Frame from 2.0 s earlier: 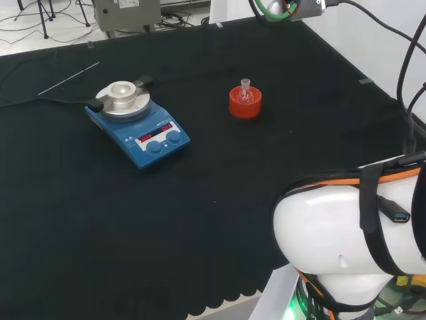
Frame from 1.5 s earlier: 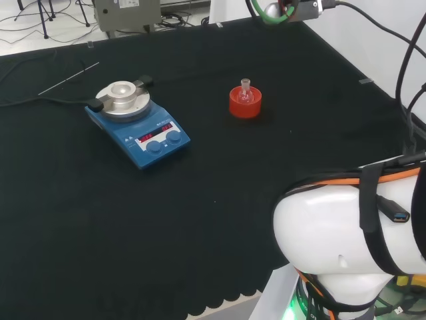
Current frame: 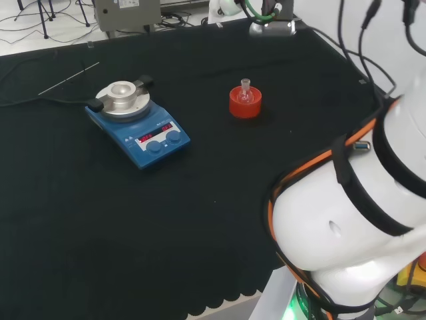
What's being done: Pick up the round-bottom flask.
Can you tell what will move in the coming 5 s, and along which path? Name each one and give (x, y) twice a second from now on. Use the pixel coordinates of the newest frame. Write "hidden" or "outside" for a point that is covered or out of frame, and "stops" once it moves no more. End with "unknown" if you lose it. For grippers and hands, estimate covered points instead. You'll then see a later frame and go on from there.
robot's hand: outside (233, 15) (243, 27) (244, 65) (243, 70) (244, 74) (248, 76) (249, 81) stops

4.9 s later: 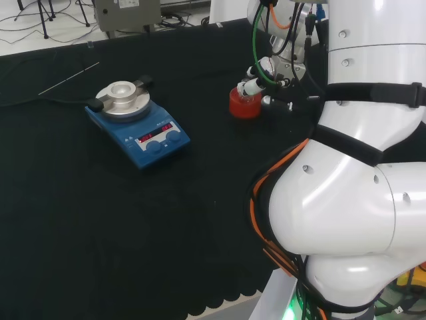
robot's hand: (248, 80) (249, 82) (251, 85) (249, 84) (247, 85) (251, 86) (248, 84) (243, 82) (239, 85) (239, 86) (242, 86)

